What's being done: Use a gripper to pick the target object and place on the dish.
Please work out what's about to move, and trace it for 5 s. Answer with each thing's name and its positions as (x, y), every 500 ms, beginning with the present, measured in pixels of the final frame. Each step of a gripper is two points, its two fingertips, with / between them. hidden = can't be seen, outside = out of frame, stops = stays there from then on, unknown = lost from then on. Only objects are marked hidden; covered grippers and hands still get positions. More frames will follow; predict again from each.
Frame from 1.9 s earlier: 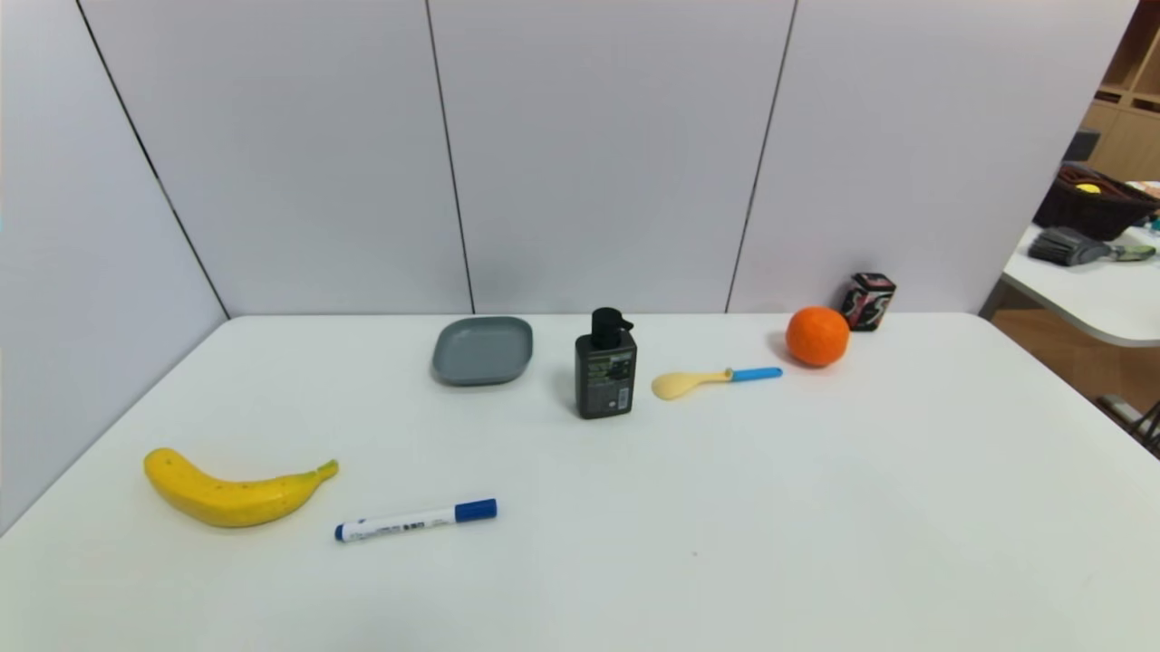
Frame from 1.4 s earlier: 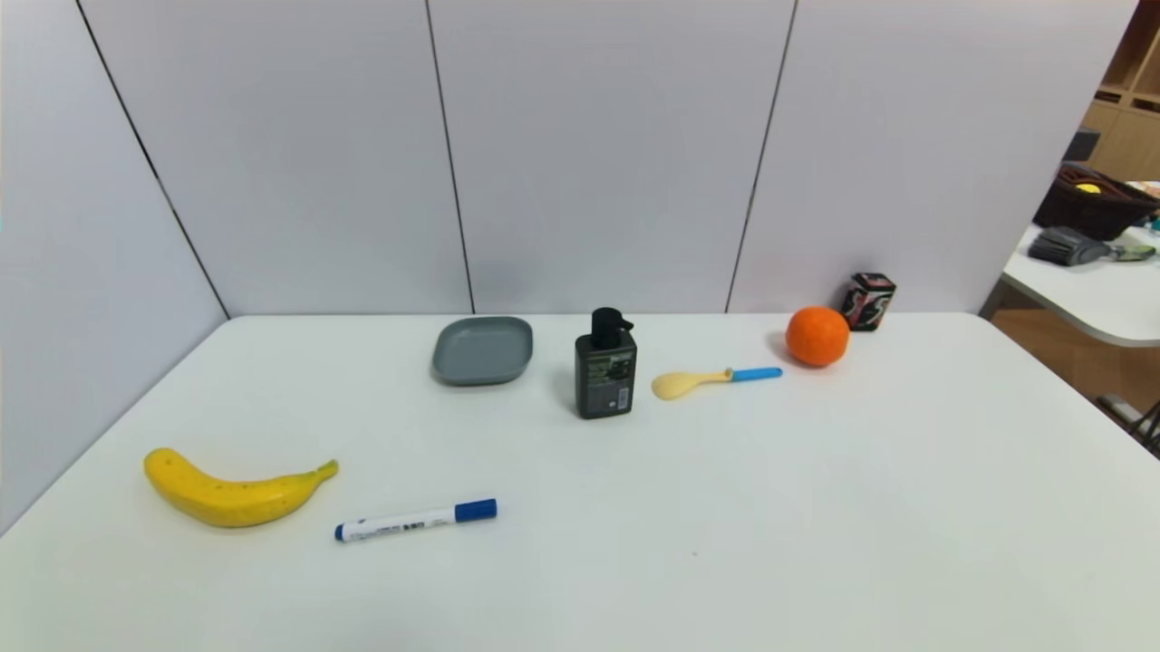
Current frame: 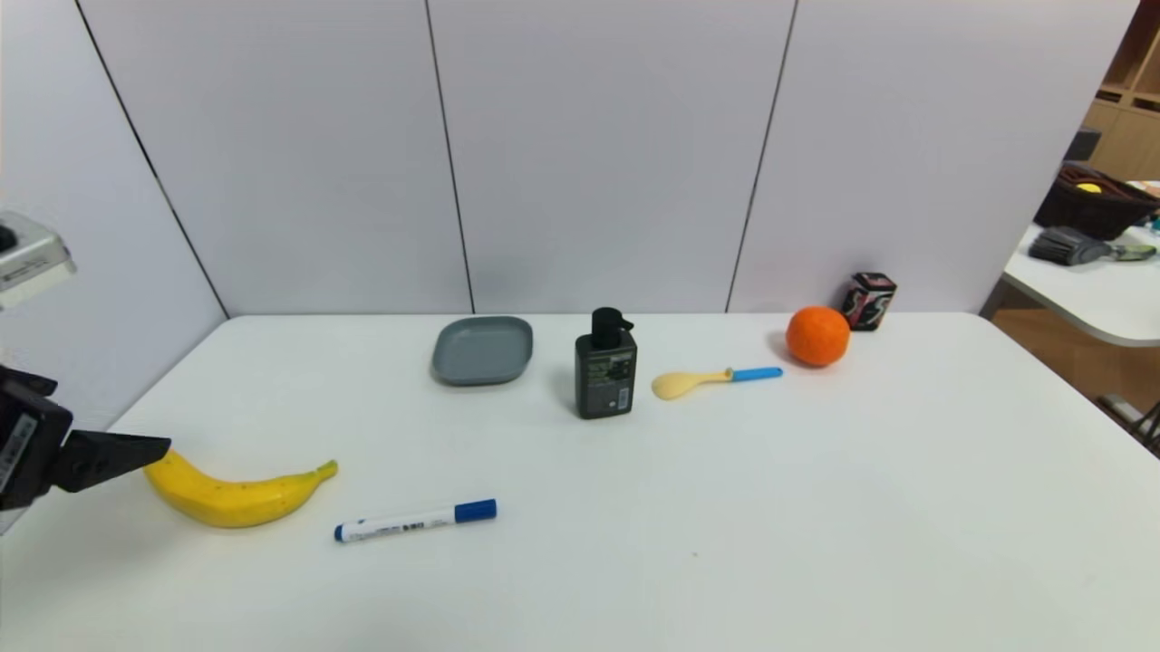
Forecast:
yellow banana: (236, 496) (236, 496) (236, 496) (236, 496) (236, 496) (236, 496) (236, 496) (236, 496) (241, 497) (251, 468) (289, 388)
robot's left gripper: (58, 381)/(169, 434) (109, 401)/(224, 408) (75, 455)/(206, 422) (143, 494)/(251, 430) (163, 534)/(266, 463) (154, 541)/(254, 464) (162, 534)/(258, 458) (168, 521)/(244, 463) (195, 502)/(220, 483) (200, 463)/(226, 446) (242, 361)/(265, 347)

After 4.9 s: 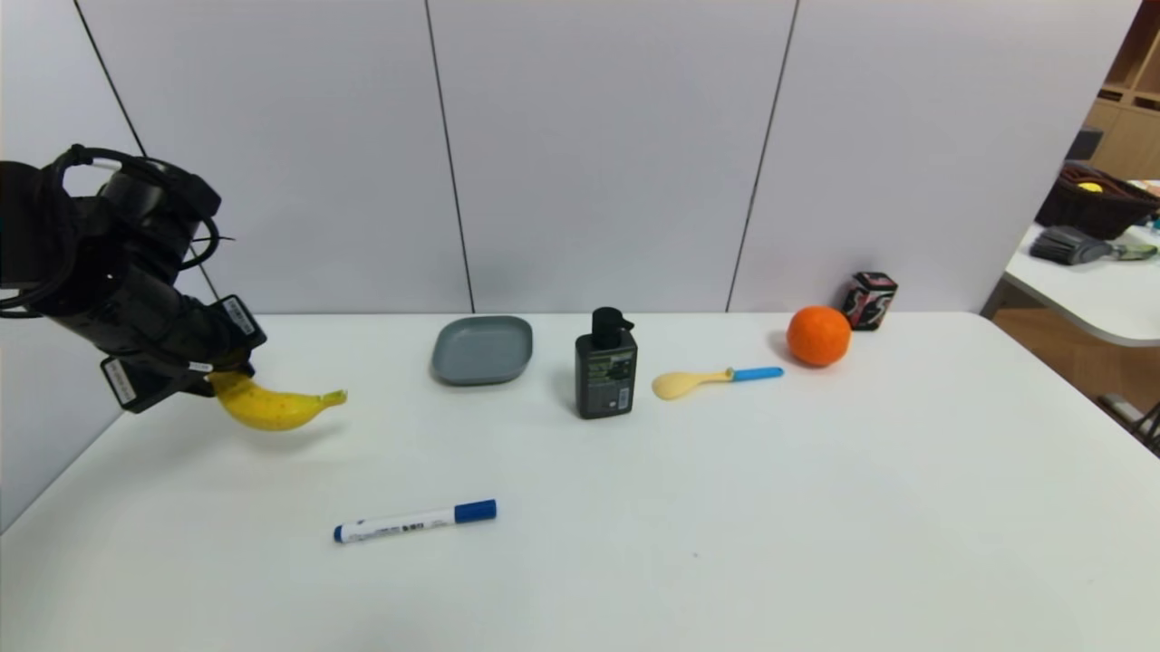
yellow banana: (266, 402) (351, 349) (437, 328) (473, 339) (488, 348) (491, 352) (483, 346) (473, 337) stops
robot's left gripper: (224, 383)/(248, 369) (309, 328)/(330, 316) (405, 307)/(421, 296) (443, 318)/(458, 308) (458, 329)/(473, 319) (460, 331)/(476, 321) (449, 339)/(490, 312) (399, 328)/(460, 290) (224, 387)/(324, 351) (25, 484)/(154, 501) outside

